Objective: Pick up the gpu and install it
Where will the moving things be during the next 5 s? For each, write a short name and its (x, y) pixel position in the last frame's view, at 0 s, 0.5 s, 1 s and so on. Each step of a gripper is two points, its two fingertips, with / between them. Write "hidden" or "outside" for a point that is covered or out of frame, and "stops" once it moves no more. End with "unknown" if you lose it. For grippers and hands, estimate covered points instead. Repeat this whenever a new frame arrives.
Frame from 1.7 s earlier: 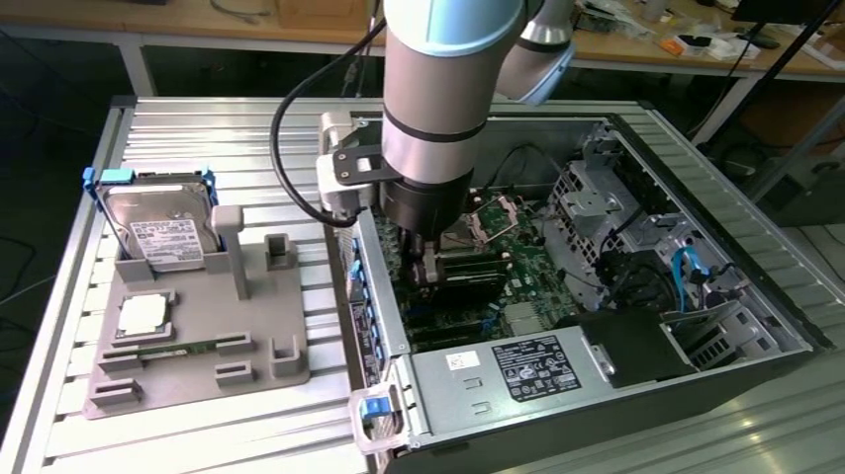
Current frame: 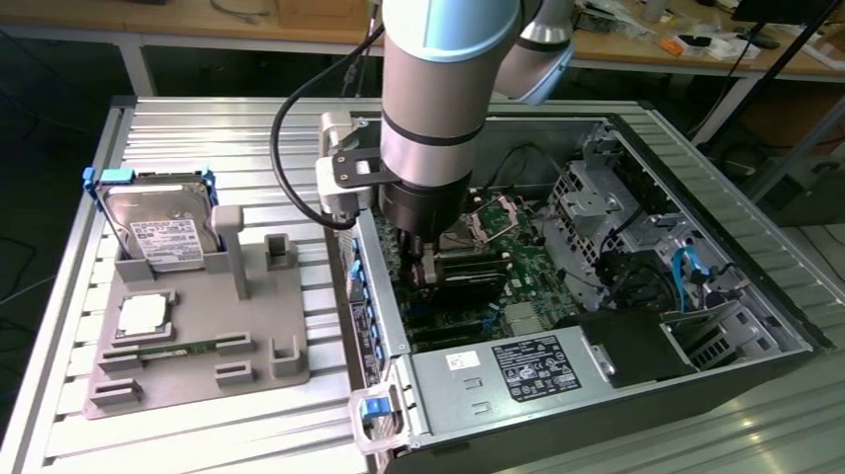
gripper: (411, 263)/(411, 263) (412, 258)/(412, 259) (413, 248)/(413, 249) (414, 244)/(414, 244) (411, 244)/(411, 245) (406, 245)/(406, 245) (402, 245)/(402, 246) (399, 245)/(399, 245) stops

